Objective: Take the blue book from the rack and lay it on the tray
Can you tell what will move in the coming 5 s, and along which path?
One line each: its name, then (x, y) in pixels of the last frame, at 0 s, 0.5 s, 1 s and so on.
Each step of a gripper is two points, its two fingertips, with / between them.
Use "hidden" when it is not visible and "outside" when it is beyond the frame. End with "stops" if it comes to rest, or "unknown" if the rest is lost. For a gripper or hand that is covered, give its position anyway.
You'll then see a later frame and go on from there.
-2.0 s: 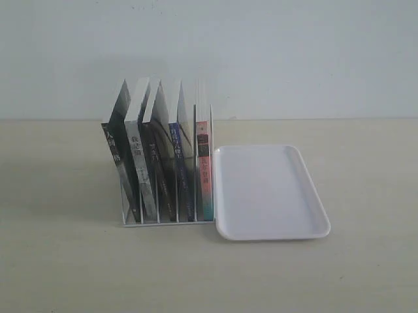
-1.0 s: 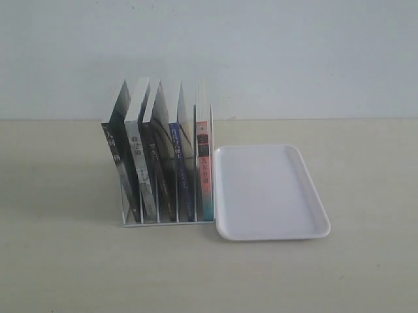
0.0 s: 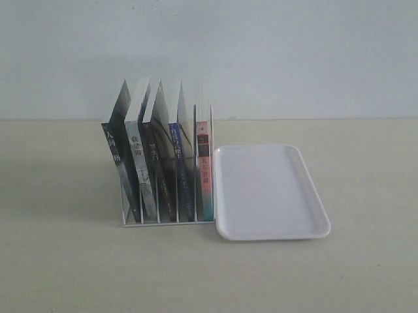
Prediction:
red and teal book: (204, 155) (204, 155) (204, 155) (204, 155) (204, 155) (204, 155) (204, 155) (206, 155) (208, 156) (207, 138) (207, 127)
robot's right gripper: outside outside outside (251, 69)/(251, 69) outside (183, 124)/(183, 124) (215, 74)/(215, 74) (185, 112)/(212, 110) (194, 140)/(206, 139) (196, 130)/(209, 128) (192, 93)/(205, 92)

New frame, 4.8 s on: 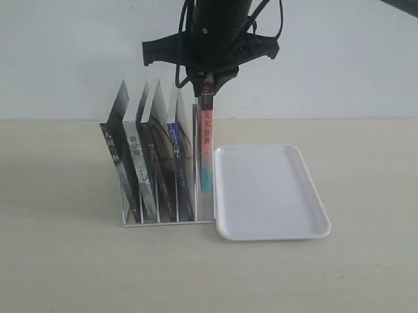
red and teal book: (206, 127) (207, 127) (207, 129) (206, 143) (205, 156) stops
robot's right gripper: (191, 92)/(204, 92) (193, 92)/(206, 91) (193, 94)/(206, 93) (192, 121)/(204, 119) (182, 113)/(210, 108) (123, 63)/(155, 69) (53, 82)/(57, 80) (90, 73)/(120, 72) (80, 121)/(110, 119) (83, 121)/(112, 118) (97, 132)/(110, 131)

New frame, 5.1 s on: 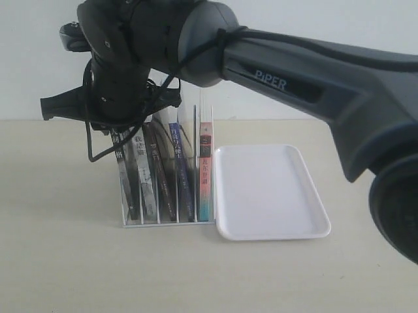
blue book with orange moon: (183, 156) (183, 156) (183, 156) (183, 156) (183, 156) (183, 156) (183, 156) (183, 156) (183, 156) (185, 155) (187, 136)
black book with white lettering: (127, 152) (129, 138) (130, 133) (130, 135) (129, 141) (128, 150) (126, 155) stops
robot's right gripper: (100, 131)/(112, 130) (108, 110)/(117, 109) (107, 85)/(117, 84) (106, 84)/(116, 83) (105, 102)/(114, 101) (89, 118)/(121, 110) (136, 50)/(170, 43) (174, 104)/(204, 98) (157, 116)/(188, 111) (171, 127)/(178, 125) (170, 97)/(178, 96)

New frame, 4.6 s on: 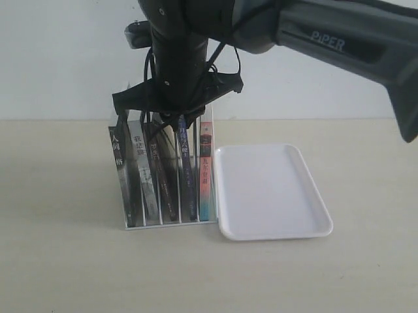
blue book with orange moon: (187, 154) (187, 130) (187, 105) (190, 95) (198, 86) (257, 13) (394, 41) (306, 90) (266, 130) (257, 153) (257, 161)
robot's right gripper: (171, 127)/(179, 125) (171, 61)/(180, 60) (176, 47)/(185, 47) (180, 52)/(189, 52) (186, 31)/(196, 31) outside outside (313, 88)/(316, 79) (284, 126)/(286, 118) (273, 150)/(275, 143) (270, 166)/(282, 133)

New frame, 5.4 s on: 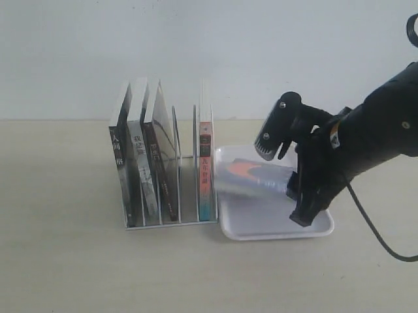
blue book with orange moon: (257, 180) (263, 202) stops
robot's right gripper: (289, 195)/(304, 164) (316, 239)/(331, 221) (320, 230)/(321, 230) (304, 208)/(304, 208) (307, 157)/(307, 156) outside outside outside outside outside outside

